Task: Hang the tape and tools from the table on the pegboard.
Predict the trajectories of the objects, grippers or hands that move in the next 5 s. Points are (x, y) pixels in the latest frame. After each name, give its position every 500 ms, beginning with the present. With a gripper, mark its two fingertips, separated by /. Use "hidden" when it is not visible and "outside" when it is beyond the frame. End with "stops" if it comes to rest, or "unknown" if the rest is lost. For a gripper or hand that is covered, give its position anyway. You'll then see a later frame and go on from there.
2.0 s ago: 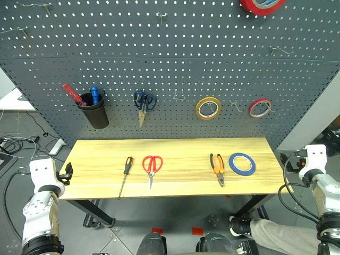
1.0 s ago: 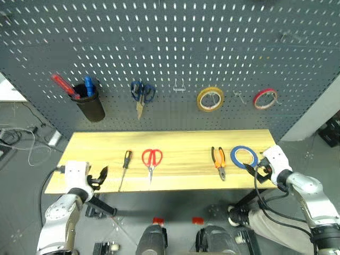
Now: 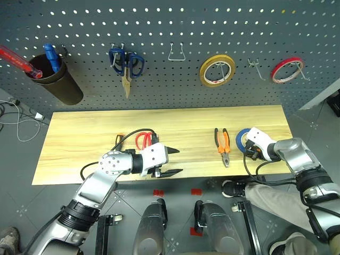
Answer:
blue tape roll: (250, 141) (259, 131) (264, 76) (244, 79) (241, 76) (241, 72) (247, 75) (250, 75) (248, 75) (251, 76) (252, 76)
orange-handled pliers: (223, 147) (220, 145) (220, 145) (218, 145) (218, 144) (217, 135) (176, 54) (164, 18) (169, 32) (178, 43) (177, 44)
left gripper: (184, 169)/(180, 151) (191, 145)/(182, 129) (193, 126)/(183, 110) (164, 153)/(158, 137) (159, 157)/(155, 140) (159, 162)/(154, 146) (148, 127)/(135, 115) (150, 101)/(135, 91) (156, 106)/(141, 97) (157, 124)/(139, 116) (153, 141)/(138, 137)
right gripper: (245, 147)/(249, 144) (247, 147)/(251, 144) (248, 94)/(253, 89) (223, 148)/(240, 142) (212, 149)/(229, 146) (216, 140)/(222, 138) (176, 70)/(183, 68) (163, 35)/(172, 33) (168, 52)/(178, 50) (172, 80)/(192, 75) (171, 130)/(185, 113)

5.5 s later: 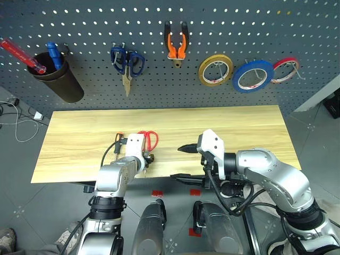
blue tape roll: (253, 76) (252, 80) (252, 79) (249, 79) (252, 79) (250, 78) (250, 79) (245, 78) (244, 78) (246, 85) (245, 90)
orange-handled pliers: (176, 45) (181, 48) (180, 48) (179, 48) (177, 47) (175, 48) (178, 48) (174, 46) (174, 47) (180, 54) (183, 60)
red-handled scissors: (147, 147) (147, 144) (134, 119) (126, 89) (131, 75) (125, 75) (127, 75) (123, 75) (124, 75) (131, 79) (137, 82)
black and orange screwdriver: (117, 152) (120, 152) (119, 152) (118, 153) (117, 154) (117, 154) (118, 153) (114, 153) (115, 154) (82, 136) (43, 49)
left gripper: (150, 158)/(137, 156) (145, 153)/(141, 153) (131, 133)/(127, 133) (120, 107)/(116, 106) (128, 94)/(121, 93) (136, 105)/(116, 99) (121, 148)/(100, 144) (124, 144)/(107, 143) (117, 147)/(112, 146) (84, 133)/(77, 132) (45, 45)/(34, 44)
right gripper: (170, 176)/(177, 149) (181, 166)/(189, 142) (188, 149)/(200, 124) (190, 135)/(205, 107) (187, 126)/(202, 98) (185, 123)/(200, 95) (167, 151)/(178, 121) (161, 167)/(166, 136) (166, 167)/(172, 139) (170, 143)/(184, 119) (165, 129)/(182, 105)

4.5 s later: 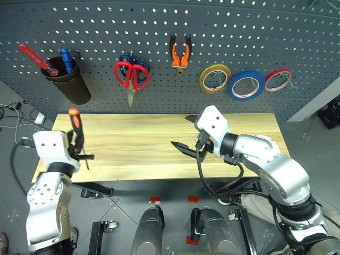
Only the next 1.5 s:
blue tape roll: (246, 85) (245, 90) (240, 91) (240, 91)
orange-handled pliers: (180, 54) (183, 60) (179, 62) (179, 63)
black and orange screwdriver: (79, 135) (42, 46) (48, 41) (65, 68)
left gripper: (81, 132)/(75, 131) (44, 42)/(33, 41) (47, 31)/(30, 27) (66, 57)/(41, 51)
right gripper: (171, 141)/(184, 117) (164, 128)/(181, 104) (155, 119)/(173, 95) (151, 119)/(169, 93)

